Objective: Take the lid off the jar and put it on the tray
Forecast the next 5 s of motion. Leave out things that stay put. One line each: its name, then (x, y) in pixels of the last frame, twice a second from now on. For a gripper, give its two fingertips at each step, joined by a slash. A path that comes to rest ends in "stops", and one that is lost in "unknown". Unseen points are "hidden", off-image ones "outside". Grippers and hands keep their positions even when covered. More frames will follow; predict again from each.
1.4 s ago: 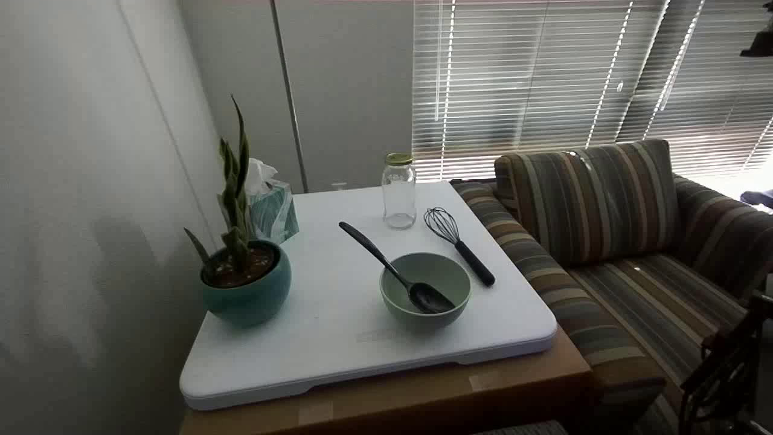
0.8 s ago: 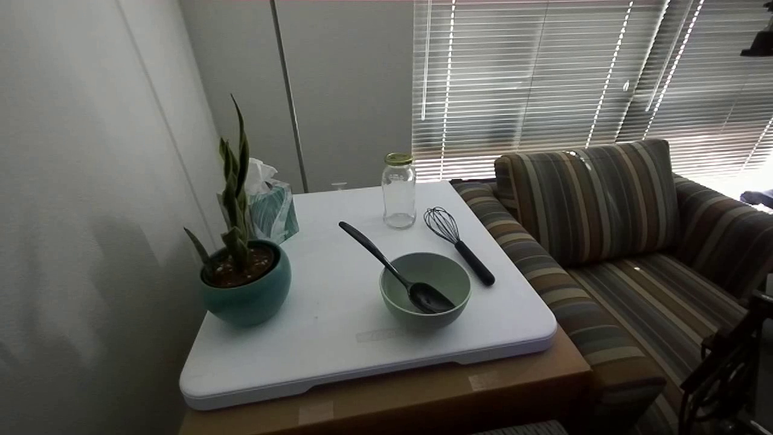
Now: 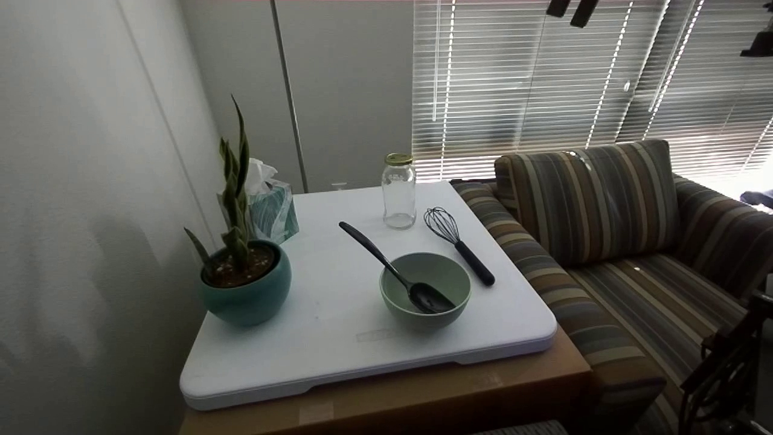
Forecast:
gripper: (575, 23)/(555, 14) (519, 61)/(498, 65) (513, 63)/(492, 67) (510, 62)/(490, 66) (499, 53)/(487, 58) (463, 87)/(453, 94) (437, 111)/(424, 121) (425, 126)/(408, 136) (420, 135)/(403, 146) (423, 135)/(404, 147) (419, 152)/(399, 164)

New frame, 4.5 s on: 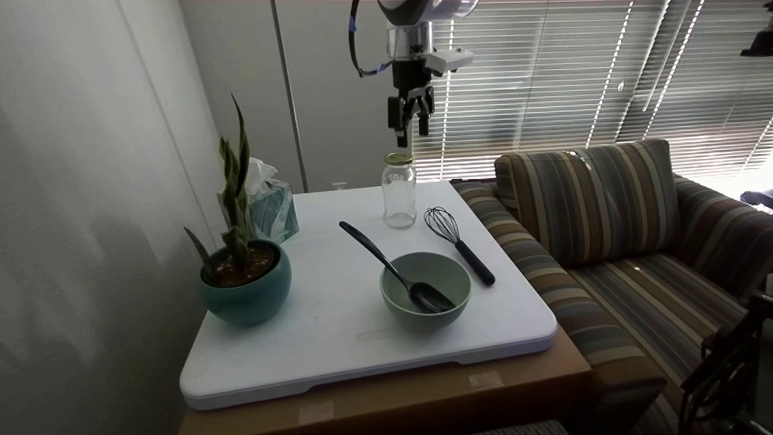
gold jar lid: (399, 158) (399, 158) (396, 160) (397, 159) (397, 158) (398, 159) (397, 158) (390, 150) (370, 137) (376, 183) (382, 222)
gripper: (422, 135)/(404, 146) (420, 151)/(400, 163) (401, 152)/(379, 165) (403, 148)/(381, 162) (406, 151)/(384, 164) (408, 162)/(389, 172) (406, 163)/(389, 172) (400, 151)/(383, 161) (378, 138)/(362, 149) (372, 183)/(359, 197) (389, 226)/(378, 242)

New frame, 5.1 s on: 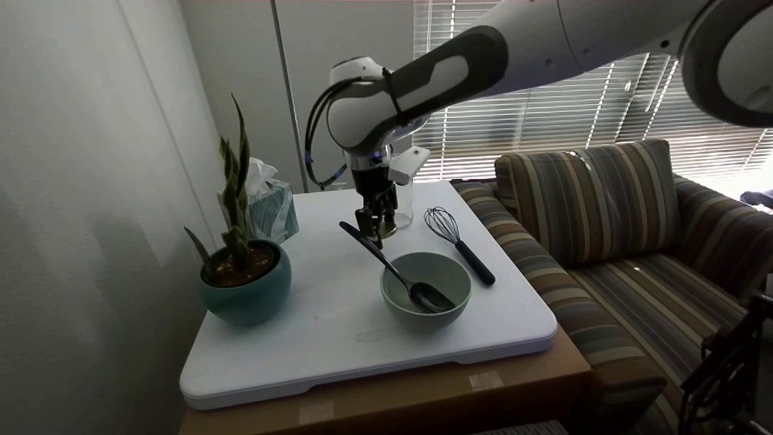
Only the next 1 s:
gripper: (390, 231)/(379, 247) (383, 236)/(370, 253) (381, 240)/(366, 256)

